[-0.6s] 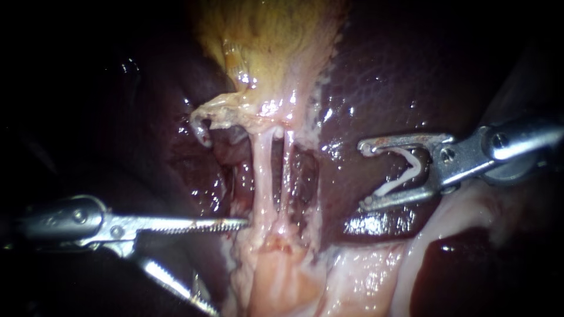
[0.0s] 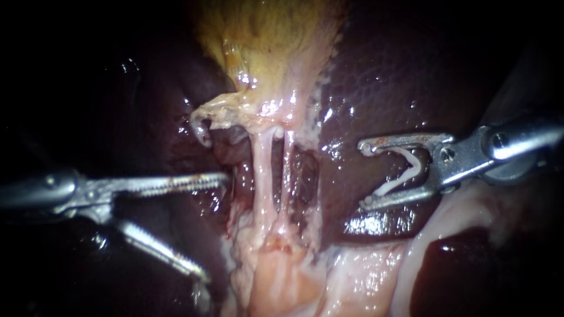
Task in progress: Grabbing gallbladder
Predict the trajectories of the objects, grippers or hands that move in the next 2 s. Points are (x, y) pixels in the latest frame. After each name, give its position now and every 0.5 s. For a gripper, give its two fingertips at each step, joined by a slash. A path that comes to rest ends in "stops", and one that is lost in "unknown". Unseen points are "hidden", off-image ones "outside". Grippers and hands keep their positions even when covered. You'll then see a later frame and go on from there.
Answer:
left gripper: (227, 179)/(208, 278) (191, 104)/(192, 200) (213, 86)/(217, 156) (232, 89)/(232, 126) (231, 92)/(230, 107)

